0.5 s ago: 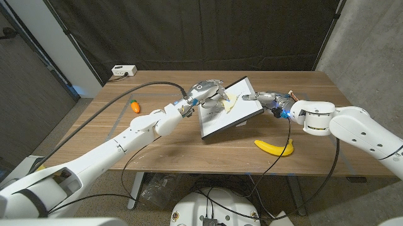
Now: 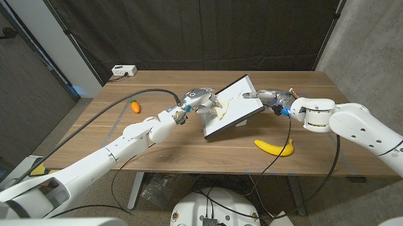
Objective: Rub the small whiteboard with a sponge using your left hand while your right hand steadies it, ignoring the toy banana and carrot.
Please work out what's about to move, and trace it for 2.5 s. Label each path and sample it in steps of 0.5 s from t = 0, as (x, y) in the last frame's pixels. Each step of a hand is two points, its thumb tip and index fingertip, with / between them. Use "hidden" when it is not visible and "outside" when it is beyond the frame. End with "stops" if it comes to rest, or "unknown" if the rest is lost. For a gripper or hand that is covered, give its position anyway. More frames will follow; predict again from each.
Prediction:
pale yellow sponge: (219, 110) (213, 113) (213, 113) (218, 111) (224, 107) (229, 104)
left robot hand: (215, 112)/(222, 107) (209, 116)/(216, 111) (210, 116)/(216, 111) (214, 113)/(221, 109) (219, 109)/(226, 105) (224, 105)/(230, 101)

